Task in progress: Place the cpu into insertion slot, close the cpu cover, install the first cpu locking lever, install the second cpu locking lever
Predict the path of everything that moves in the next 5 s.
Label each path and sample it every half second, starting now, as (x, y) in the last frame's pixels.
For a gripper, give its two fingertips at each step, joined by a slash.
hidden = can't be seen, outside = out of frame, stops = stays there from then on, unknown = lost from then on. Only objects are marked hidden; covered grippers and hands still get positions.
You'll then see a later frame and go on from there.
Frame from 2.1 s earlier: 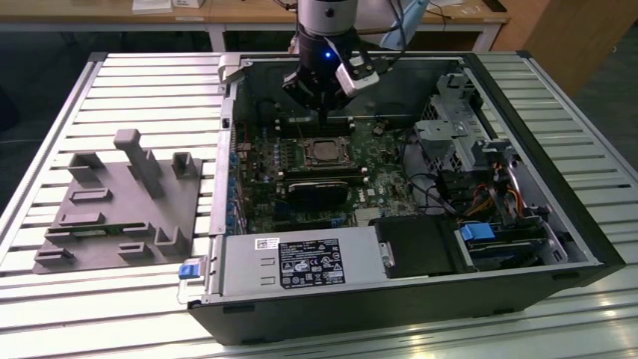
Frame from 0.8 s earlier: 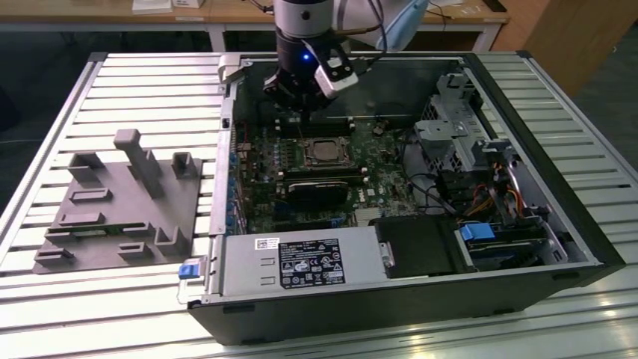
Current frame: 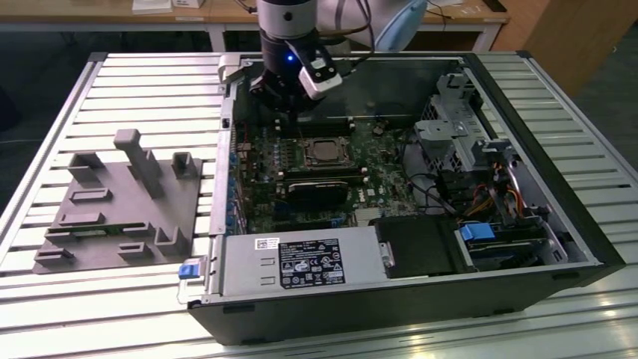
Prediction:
first metal CPU locking lever: (300, 130) (300, 130) (300, 130) (300, 130) (300, 130) (303, 129) (308, 129) (312, 129) (317, 129) stops
gripper: (294, 132)/(294, 133) (291, 132)/(291, 132) (290, 129)/(289, 129) (289, 128)/(289, 128) (289, 127)/(289, 127) (289, 126)/(289, 126) (293, 126)/(292, 126) (302, 125)/(302, 125) (314, 125)/(313, 125) stops

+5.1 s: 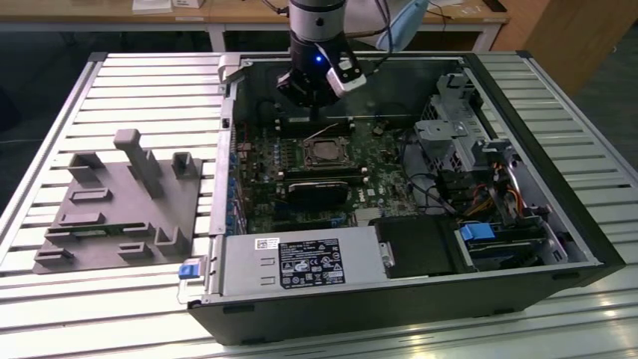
gripper: (315, 124)/(314, 124) (320, 127)/(319, 127) (320, 129)/(319, 129) (322, 130)/(322, 130) (323, 130)/(323, 131) (325, 131)/(325, 131) (327, 132)/(327, 132) (329, 133)/(329, 133) stops

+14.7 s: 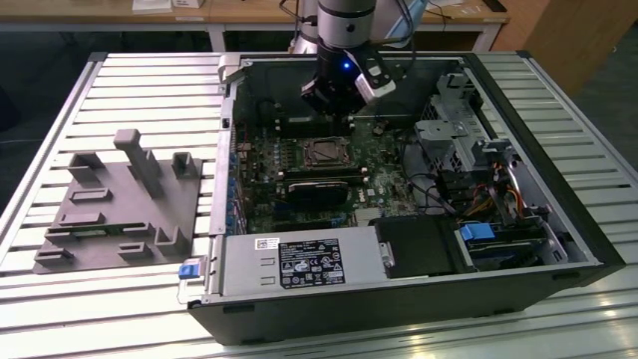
gripper: (336, 133)/(336, 133) (336, 137)/(336, 137) (337, 143)/(337, 143) (338, 146)/(338, 146) (339, 150)/(338, 150) (339, 154)/(339, 154) (340, 157)/(340, 157) (337, 160)/(336, 160) (330, 161)/(330, 161) (323, 162)/(323, 162) (321, 164)/(321, 164)

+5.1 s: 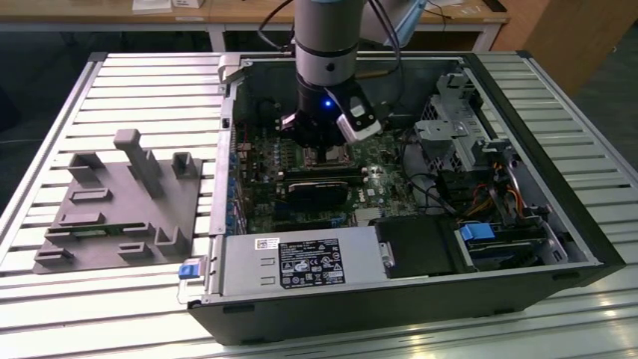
gripper: (321, 165)/(321, 165) (320, 168)/(320, 168) (319, 166)/(318, 166) (315, 167)/(315, 167) (314, 169)/(314, 169) (314, 170)/(314, 170) (313, 170)/(312, 170) stops

